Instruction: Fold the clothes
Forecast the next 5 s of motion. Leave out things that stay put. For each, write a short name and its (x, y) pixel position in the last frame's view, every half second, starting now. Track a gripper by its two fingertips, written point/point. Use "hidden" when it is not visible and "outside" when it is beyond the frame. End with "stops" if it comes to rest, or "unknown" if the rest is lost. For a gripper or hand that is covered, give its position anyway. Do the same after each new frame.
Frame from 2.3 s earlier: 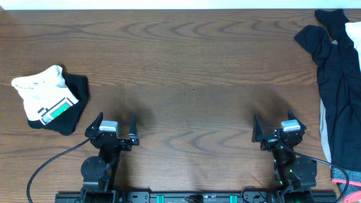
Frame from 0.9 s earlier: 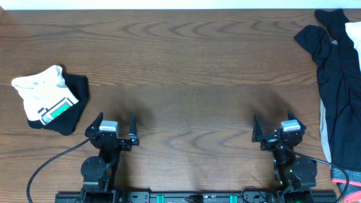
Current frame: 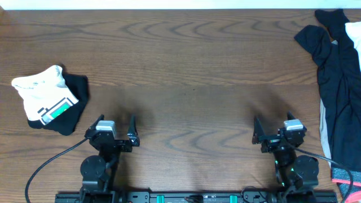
robot's left gripper: (104, 115)/(134, 117) (96, 119)/(128, 118) (97, 125)/(129, 124) stops
robot's right gripper: (256, 116)/(286, 113) (275, 121)/(310, 122) (279, 117)/(314, 125) (332, 132)/(358, 158) (336, 149)/(357, 171) (331, 155)/(351, 176) (331, 150)/(349, 171) (329, 148)/(344, 166) (333, 158)/(333, 159) (332, 156)/(338, 163) (336, 152)/(345, 163)

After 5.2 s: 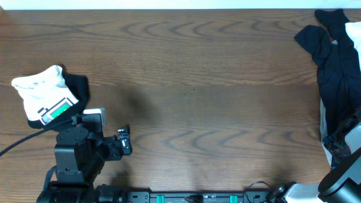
dark leggings with red-trimmed waistband: (342, 94) (326, 92) (309, 89) (293, 87) (282, 85) (278, 83) (278, 83) (278, 83) (278, 83) (278, 83) (271, 81)
robot's left gripper: (97, 126)/(129, 125) (97, 126)/(129, 125) (97, 126)/(129, 125) (97, 126)/(129, 125) (97, 126)/(129, 126) (111, 110)/(140, 110) (163, 78)/(186, 83) (177, 81)/(195, 79) (190, 78)/(209, 80) (199, 78)/(214, 81) (206, 82)/(207, 82)
robot's right gripper: (338, 153)/(344, 161) (339, 153)/(339, 153) (315, 87)/(315, 87) (237, 81)/(237, 81) (206, 63)/(223, 62) (234, 87)/(262, 88) (269, 102)/(302, 109) (269, 110)/(302, 117) stops

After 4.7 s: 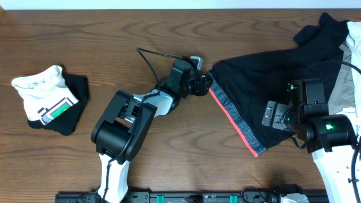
dark leggings with red-trimmed waistband: (278, 83) (266, 79) (249, 73) (224, 65) (209, 60) (209, 61) (205, 64) (196, 71) (186, 78) (184, 80) (185, 81)
robot's left gripper: (201, 79)/(213, 82) (205, 82)/(206, 82) (145, 50)/(148, 50) (136, 93)/(154, 83) (148, 114)/(167, 103) (161, 113)/(169, 110) (159, 121)/(159, 121) (126, 127)/(127, 127) (120, 131)/(121, 131) stops
robot's right gripper: (268, 111)/(300, 118) (268, 111)/(300, 118) (268, 111)/(300, 118) (268, 110)/(300, 117) (267, 108)/(300, 116) (267, 108)/(300, 116) (267, 109)/(300, 116) (260, 95)/(290, 102) (259, 74)/(283, 83) (265, 71)/(273, 74) (296, 79)/(305, 84)

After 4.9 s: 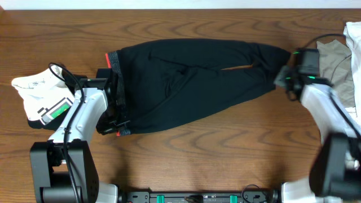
dark leggings with red-trimmed waistband: (185, 81) (185, 81) (185, 81) (186, 82) (190, 87) (191, 89) (191, 89) (191, 89) (196, 91) stops
robot's right gripper: (281, 77)/(289, 81) (295, 90)/(304, 95) (272, 79)/(279, 83) (274, 80)/(274, 80) (296, 102)/(300, 104) (299, 100)/(310, 105) (300, 108)/(311, 116) (293, 110)/(293, 110) (315, 98)/(328, 108) (307, 108)/(320, 117) (299, 111)/(311, 118)

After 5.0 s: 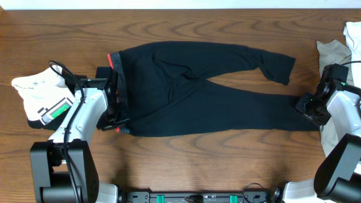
dark leggings with red-trimmed waistband: (197, 91) (196, 93) (192, 96) (190, 98) (190, 99) (190, 101) (190, 102) stops
robot's left gripper: (118, 126)/(120, 126) (112, 127)/(112, 127) (107, 136)/(107, 136) (103, 138)/(103, 138) (99, 139)/(105, 137) (98, 139)/(106, 137) (95, 139)/(106, 135) (100, 104)/(114, 98) (122, 103)/(134, 99) (131, 113)/(143, 110) (131, 118)/(143, 114)
robot's right gripper: (299, 111)/(310, 118) (304, 111)/(304, 111) (302, 112)/(302, 112) (297, 115)/(297, 115) (298, 122)/(299, 122) (300, 131)/(303, 133) (299, 130)/(305, 134) (306, 81)/(321, 90) (281, 70)/(287, 72) (268, 73)/(276, 75) (282, 77)/(290, 80)

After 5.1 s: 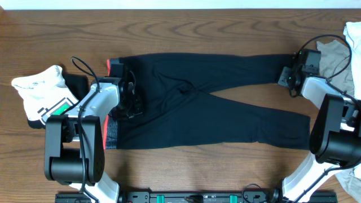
robot's left gripper: (131, 120)/(143, 117) (130, 125)/(142, 122) (125, 118)/(140, 115) (105, 136)/(130, 124) (106, 156)/(121, 135) (112, 151)/(115, 144) (112, 155)/(117, 145) (115, 146)/(116, 144) (115, 149)/(116, 148) stops
robot's right gripper: (285, 78)/(294, 81) (286, 77)/(301, 83) (296, 73)/(320, 83) (286, 104)/(312, 120) (270, 116)/(295, 130) (270, 115)/(295, 130) (270, 116)/(295, 130) (270, 116)/(295, 131) (274, 120)/(299, 136) (287, 129)/(307, 151) (295, 140)/(307, 160)

